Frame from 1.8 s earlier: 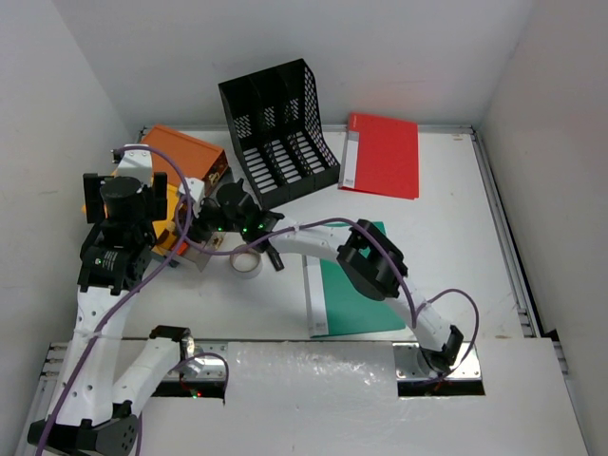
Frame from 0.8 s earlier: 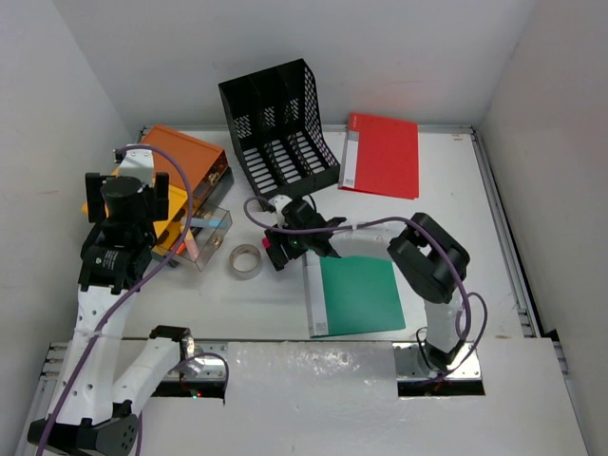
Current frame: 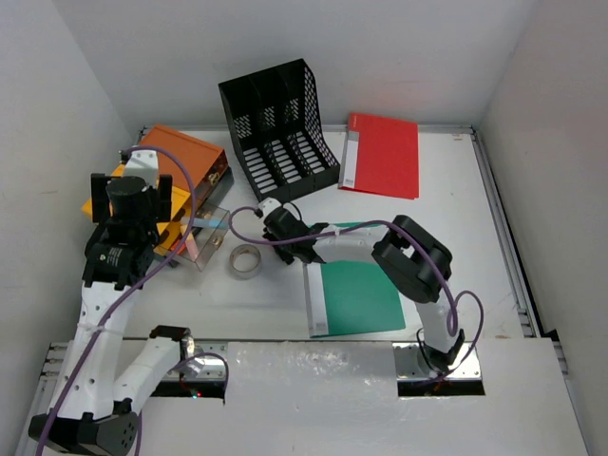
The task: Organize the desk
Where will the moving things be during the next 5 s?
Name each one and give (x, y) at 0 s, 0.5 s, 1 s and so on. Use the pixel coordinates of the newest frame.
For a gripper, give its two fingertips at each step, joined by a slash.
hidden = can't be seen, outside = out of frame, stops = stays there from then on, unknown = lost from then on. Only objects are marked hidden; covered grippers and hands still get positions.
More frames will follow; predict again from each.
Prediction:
pink and black highlighter: (278, 247) (221, 226) (187, 221) (192, 224) (197, 226) (200, 228) (192, 224) hidden hidden hidden hidden
small clear drawer: (195, 237) (195, 237) (195, 237) (195, 237) (195, 237) (195, 237) (185, 233) (166, 223) (157, 218) stops
robot's left gripper: (106, 197)/(150, 197) (106, 197)/(150, 197) (105, 198)/(149, 197) (104, 197)/(149, 197) (104, 191)/(149, 194) (98, 200)/(140, 201) (100, 207)/(139, 207) (101, 203)/(139, 203) stops
robot's right gripper: (280, 247)/(282, 245) (214, 189)/(217, 185) (184, 224)/(186, 219) (189, 234)/(194, 224) (199, 220)/(200, 217) (226, 240)/(226, 239) (211, 242)/(212, 241) (187, 226)/(188, 225) (183, 220)/(183, 219) (197, 230)/(200, 228) (193, 216)/(211, 203)

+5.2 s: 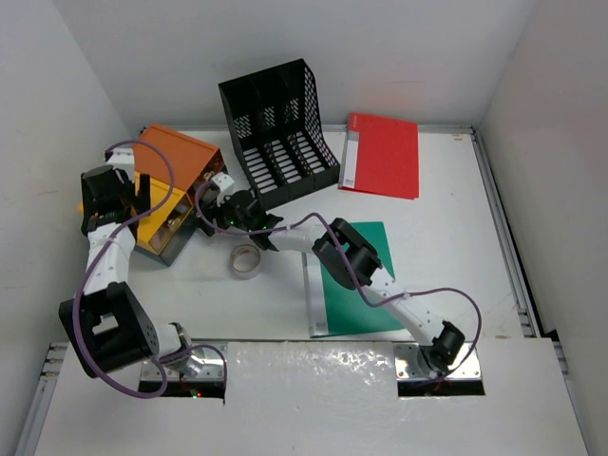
wide clear drawer: (176, 211) (176, 211) (176, 211) (176, 211) (177, 212) (186, 218) (186, 218) (185, 218) (185, 218) (188, 219) (209, 229)
robot's right gripper: (197, 222)/(211, 210) (201, 228)/(210, 216) (194, 219)/(202, 208) (194, 216)/(201, 206) (198, 216)/(203, 209) (219, 229)/(220, 228) (209, 234)/(220, 220) (207, 233)/(216, 221) (206, 225)/(213, 217) (210, 227)/(216, 220) (236, 240)/(241, 233)

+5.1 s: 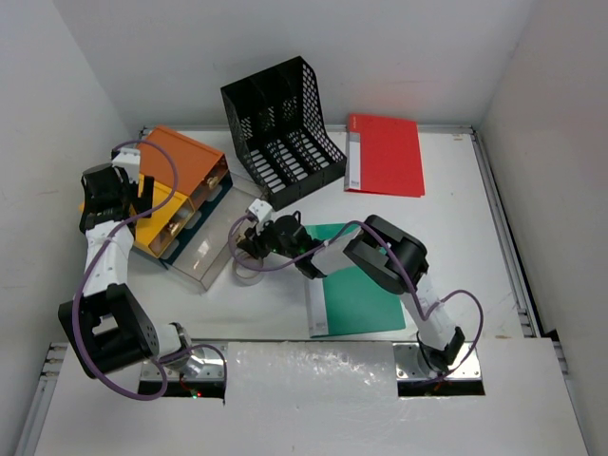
roll of tape: (249, 267) (249, 267) (249, 267) hidden hidden hidden hidden hidden hidden hidden (216, 226)
robot's left gripper: (104, 200)/(141, 204) (110, 202)/(147, 207) (174, 163)/(206, 183) (273, 252)/(279, 278) (255, 271)/(258, 294) (257, 277)/(257, 279) (259, 216)/(260, 218) (228, 234)/(229, 235) (218, 222)/(229, 231) (247, 267)/(248, 268) (220, 264)/(220, 265)
robot's right gripper: (239, 243)/(245, 236) (239, 244)/(257, 223) (276, 232)/(298, 215) (339, 227)/(368, 220) (342, 232)/(371, 225) stops

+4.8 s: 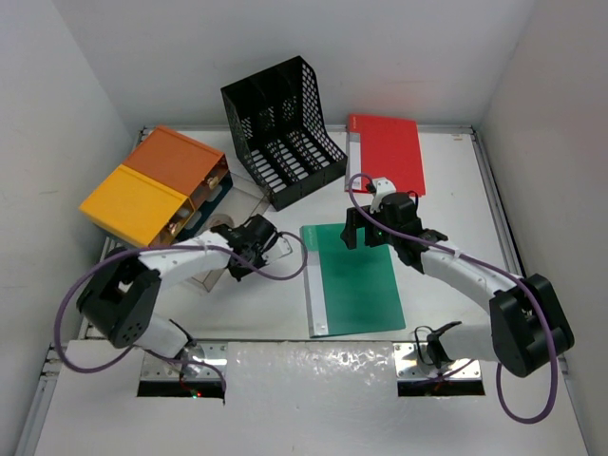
wide clear drawer: (217, 233) (206, 227) (184, 216) (175, 211) stops
red folder: (384, 155) (384, 155) (384, 155) (384, 155) (384, 155) (384, 155) (384, 154) (385, 153) (387, 153) (396, 157) (401, 175)
robot's left gripper: (235, 269)/(236, 270) (217, 257)/(218, 258) (194, 240)/(195, 241) (184, 231)/(186, 232) (183, 229)/(186, 231) (218, 229)/(224, 234) (220, 232)/(226, 238) (219, 227)/(226, 233) (218, 225)/(225, 231) (224, 211)/(232, 217) (280, 203)/(284, 216)
robot's right gripper: (342, 235)/(371, 228) (342, 235)/(371, 227) (343, 235)/(372, 227) (344, 234)/(374, 226) (347, 230)/(378, 223) (359, 194)/(369, 182) (359, 195)/(367, 181) (354, 188)/(360, 174) (358, 179)/(360, 172) (373, 178)/(374, 178) (386, 189)/(387, 188)

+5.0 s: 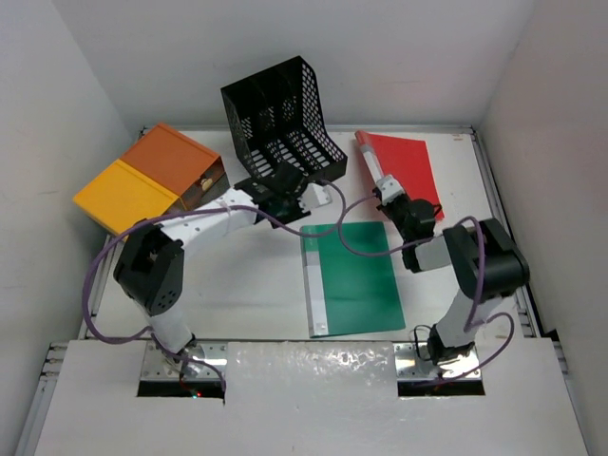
red folder: (401, 175) (395, 193) (400, 209) (404, 212) (399, 207) (403, 204) (402, 204) (399, 204) (398, 208) (405, 211) (403, 203)
robot's left gripper: (276, 204)/(280, 217) (320, 175)/(316, 193) (363, 182)/(355, 200) (377, 193)/(371, 205) (366, 202)/(364, 206) (366, 193)/(364, 197) (365, 193)/(363, 197) (363, 195)/(361, 199) (369, 193)/(365, 203) (377, 188)/(374, 194) (366, 192)/(364, 197)
robot's right gripper: (385, 187)/(386, 187) (396, 207)/(397, 207) (397, 227)/(398, 227) (398, 230)/(399, 230) (400, 220)/(434, 194) (391, 234)/(418, 210) (390, 234)/(411, 213) (399, 225)/(400, 223) (404, 226)/(407, 223) (412, 228)/(415, 225) (404, 220)/(419, 208)

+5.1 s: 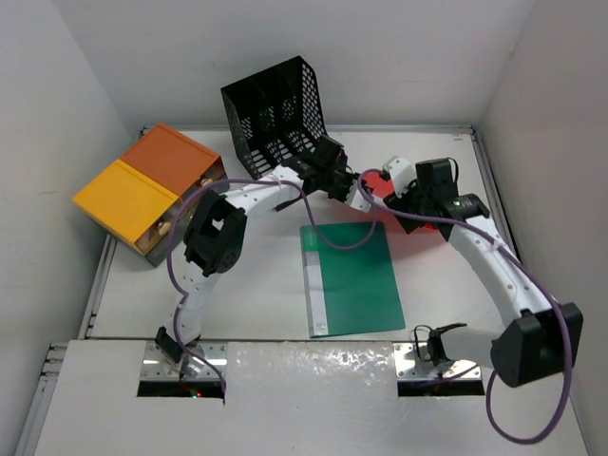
red folder: (403, 201) (404, 204) (399, 189) (383, 154) (356, 135) (354, 150) (342, 116) (330, 82) (319, 59) (312, 76) (310, 95)
robot's left gripper: (364, 192)/(362, 197) (367, 185)/(365, 190) (371, 165)/(362, 200) (330, 116)/(346, 155) (288, 130)/(307, 169) (296, 143)/(302, 180) (265, 137)/(284, 172) (177, 166)/(214, 187) (150, 179)/(190, 195) (145, 182)/(184, 195) (144, 183)/(184, 197)
robot's right gripper: (402, 219)/(417, 207) (397, 214)/(403, 208) (402, 201)/(406, 198) (404, 168)/(408, 166) (369, 145)/(372, 142) (376, 168)/(379, 166) (399, 141)/(403, 139) (372, 66)/(376, 64) (342, 89)/(345, 87) (332, 110)/(335, 109) (319, 134)/(334, 123)

